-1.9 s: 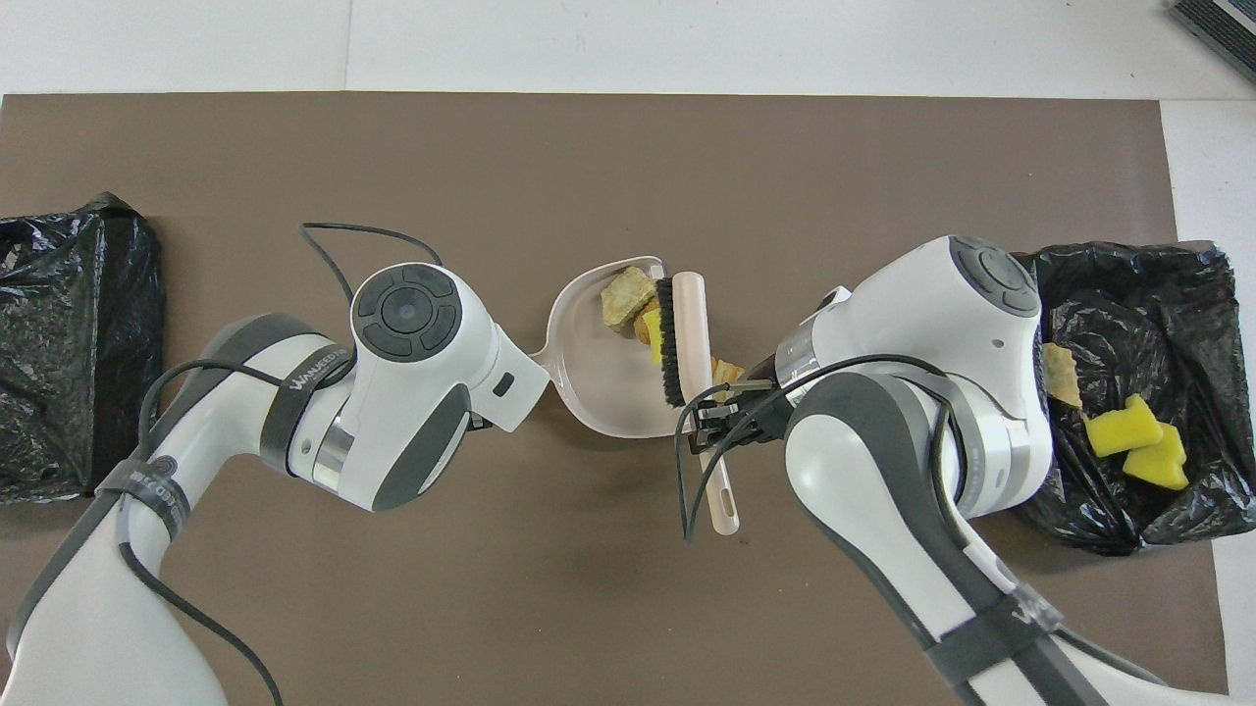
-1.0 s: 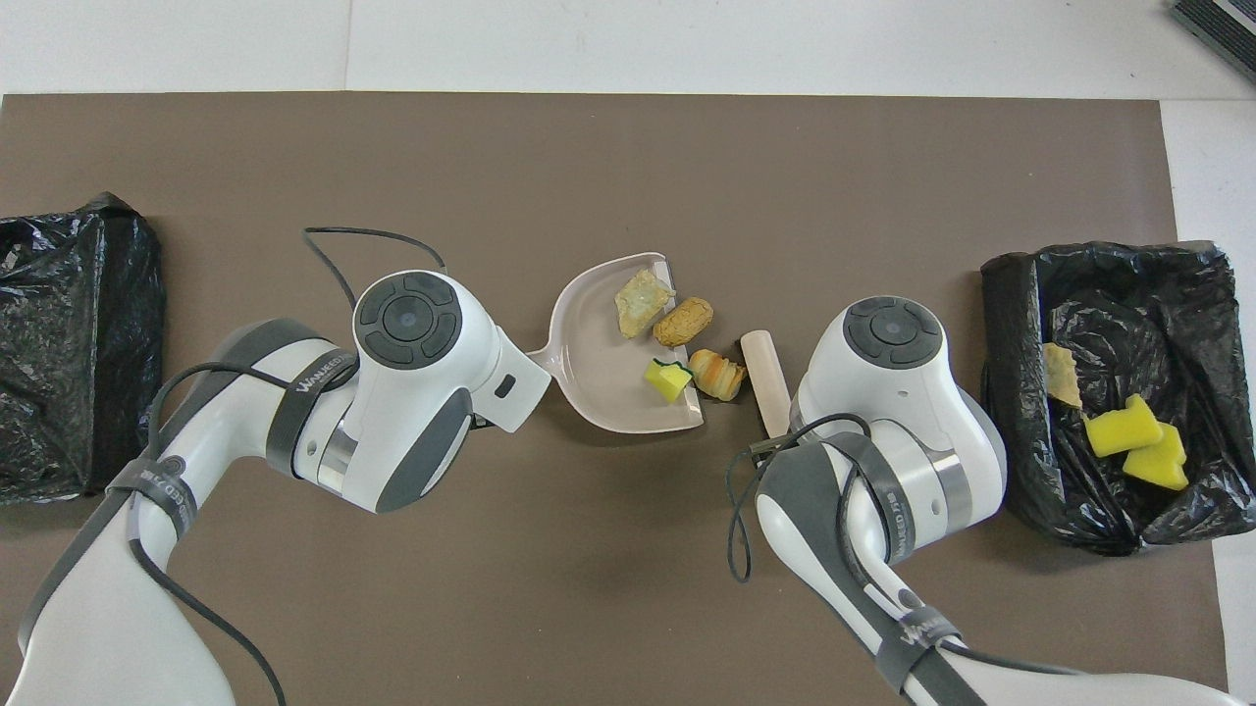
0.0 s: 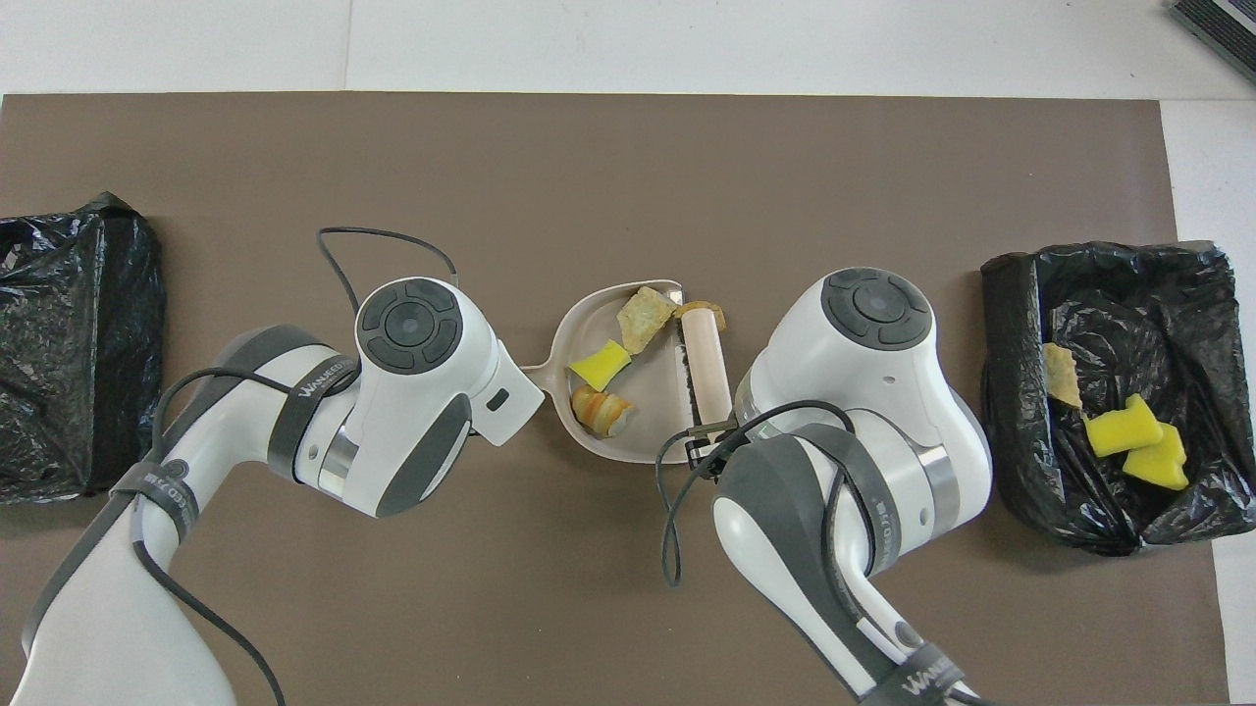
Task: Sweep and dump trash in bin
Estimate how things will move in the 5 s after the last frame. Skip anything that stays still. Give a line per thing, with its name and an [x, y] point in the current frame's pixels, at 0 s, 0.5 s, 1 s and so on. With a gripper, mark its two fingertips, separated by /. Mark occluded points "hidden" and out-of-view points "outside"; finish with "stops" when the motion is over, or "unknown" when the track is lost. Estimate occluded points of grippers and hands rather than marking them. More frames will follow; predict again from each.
beige dustpan: [593, 373] [591, 378] [572, 382] [570, 382] [578, 382] [587, 384] [603, 386] [579, 363] [531, 332] [404, 298] [245, 291]
beige hand brush: [714, 416] [793, 374] [747, 384] [697, 400] [726, 380] [749, 376] [689, 406] [712, 414] [682, 479] [658, 531] [624, 533]
pale bread chunk: [644, 316] [644, 321] [616, 325] [609, 326] [614, 326] [620, 328] [613, 336] [589, 321] [539, 293] [429, 253] [282, 242]
yellow sponge piece: [599, 365] [599, 370] [573, 374] [572, 377] [578, 377] [585, 379] [580, 380] [564, 364] [510, 334] [392, 296] [237, 289]
brown nugget: [699, 318] [699, 329] [675, 335] [665, 335] [665, 337] [671, 337] [628, 376] [619, 360] [572, 334] [458, 300] [308, 294]
striped croissant piece: [600, 412] [600, 417] [577, 421] [578, 424] [584, 424] [594, 426] [614, 429] [591, 407] [535, 379] [421, 348] [274, 347]
robot's left gripper: [482, 390]/[481, 366] [481, 393]/[480, 368] [454, 404]/[453, 380] [456, 417]/[452, 392] [462, 417]/[458, 392] [471, 419]/[467, 394] [494, 425]/[489, 400] [477, 399]/[472, 375] [408, 356]/[406, 331] [281, 314]/[282, 288] [105, 309]/[108, 279]
robot's right gripper: [741, 471]/[720, 474] [820, 418]/[800, 425] [778, 424]/[760, 430] [712, 447]/[694, 450] [740, 434]/[720, 439] [777, 411]/[759, 418] [707, 452]/[688, 457] [741, 460]/[721, 464] [706, 543]/[682, 543] [680, 594]/[656, 595] [643, 581]/[621, 583]

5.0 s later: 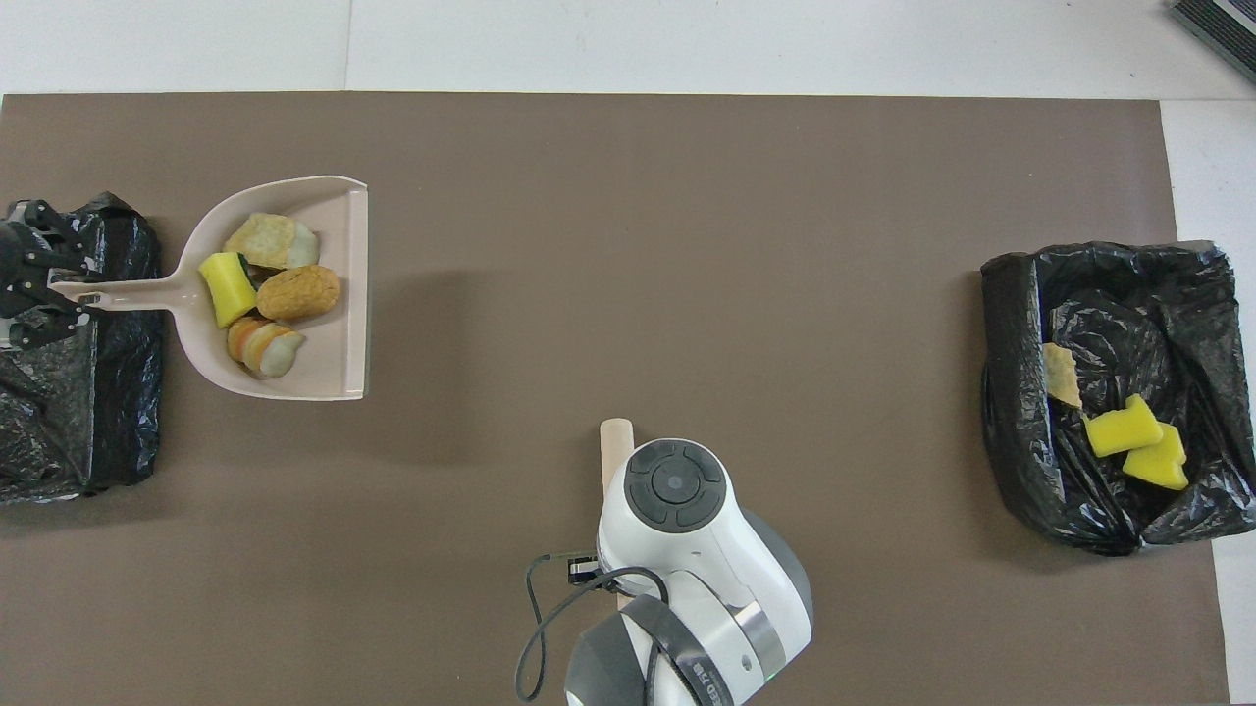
beige dustpan: [235, 290] [86, 321] [46, 325] [8, 329] hidden hidden hidden [8, 320] [119, 310] [338, 297] [512, 283]
pale bread chunk: [273, 241] [123, 272] hidden hidden [2, 399] [4, 402] [4, 402] hidden [4, 402] hidden hidden
yellow sponge piece: [228, 288] [74, 317] hidden hidden hidden hidden hidden hidden hidden hidden hidden
brown nugget: [298, 294] [150, 323] hidden hidden [7, 354] [14, 365] [14, 365] hidden [14, 365] hidden hidden
striped croissant piece: [265, 347] [117, 378] hidden hidden hidden [47, 322] [47, 322] [47, 322] [47, 322] hidden [47, 322]
robot's left gripper: [94, 310]/[96, 281] outside outside outside outside outside outside outside outside [189, 367]/[176, 339] [439, 399]/[415, 382]
robot's right gripper: [641, 581]/[620, 582] [635, 572]/[614, 573] [650, 558]/[581, 561] [699, 521]/[617, 524] [842, 454]/[755, 454] [988, 400]/[897, 386] [1180, 362]/[1072, 354] outside/[1160, 367] outside/[1154, 368] stops

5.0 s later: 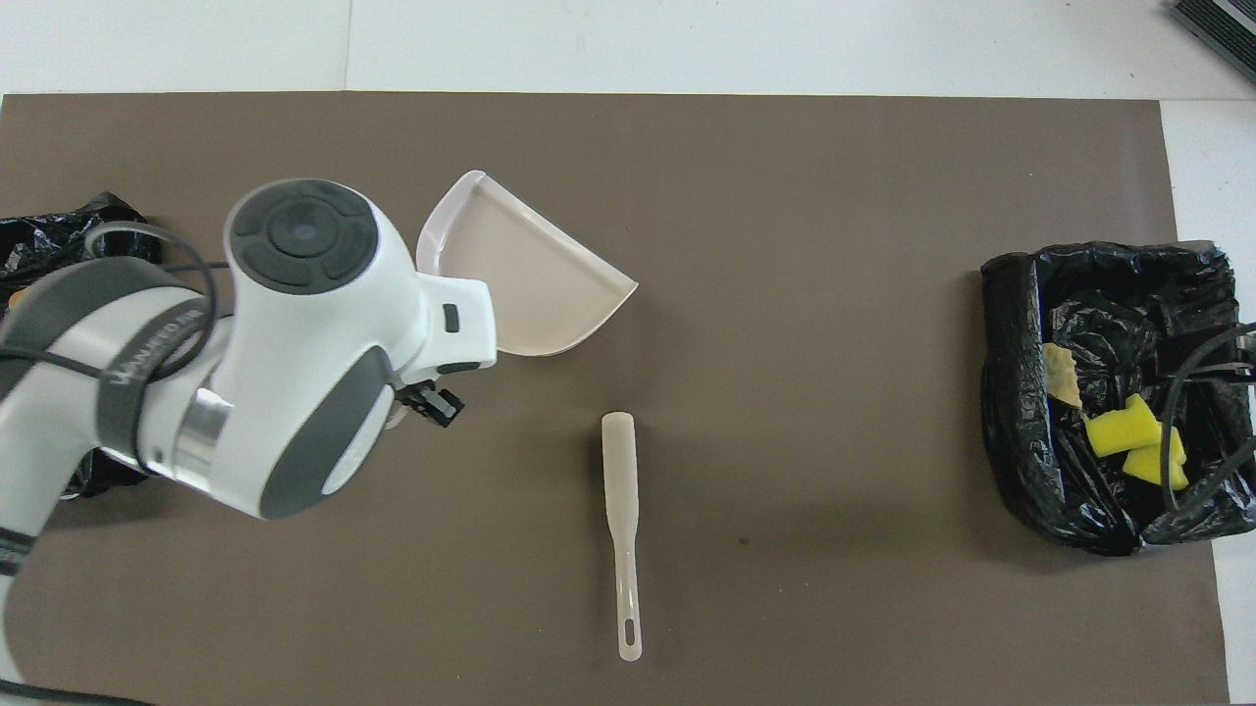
beige dustpan: [502, 282] [622, 288] [628, 305] stops
robot's left gripper: [414, 398]/[391, 380] [574, 389]/[550, 380] [613, 400]/[585, 395] [548, 342]/[471, 341] [421, 282]/[341, 290] [318, 265]/[232, 267] [292, 263]/[203, 265] [140, 300]/[37, 298] [98, 348]/outside [129, 367]/[15, 369] [134, 358]/[20, 359]

